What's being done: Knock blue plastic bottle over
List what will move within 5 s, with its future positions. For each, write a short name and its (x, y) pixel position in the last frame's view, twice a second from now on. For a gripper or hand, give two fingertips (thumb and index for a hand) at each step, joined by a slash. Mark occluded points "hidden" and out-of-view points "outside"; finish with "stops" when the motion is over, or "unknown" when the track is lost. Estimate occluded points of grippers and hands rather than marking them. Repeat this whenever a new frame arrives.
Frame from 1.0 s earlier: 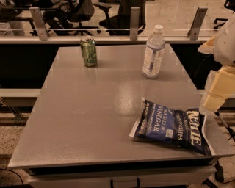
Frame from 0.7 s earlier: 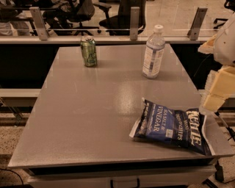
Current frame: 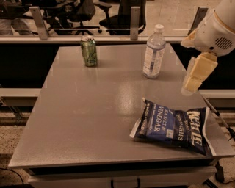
clear plastic water bottle: (154, 54) (154, 54) (154, 54) (154, 54) (154, 54) (154, 51) (156, 47) (155, 48) (153, 53) (152, 57) (147, 62)
robot gripper: (186, 93)/(181, 44) (162, 79)/(163, 42) (149, 73)/(152, 42) (145, 68)/(149, 41) (142, 64)/(147, 41) (144, 57)/(147, 47) (145, 51)/(148, 42) (144, 53)/(147, 44) (145, 60)/(146, 50) (144, 65)/(145, 55) (141, 71)/(142, 61)
human hand: outside (4, 15)/(6, 18) (9, 13)/(12, 17) (14, 12)/(16, 16) (18, 11)/(21, 15) (18, 11)/(21, 15) (20, 11)/(23, 15) (24, 11)/(26, 15) (29, 11)/(30, 15) (26, 17)/(28, 22) outside

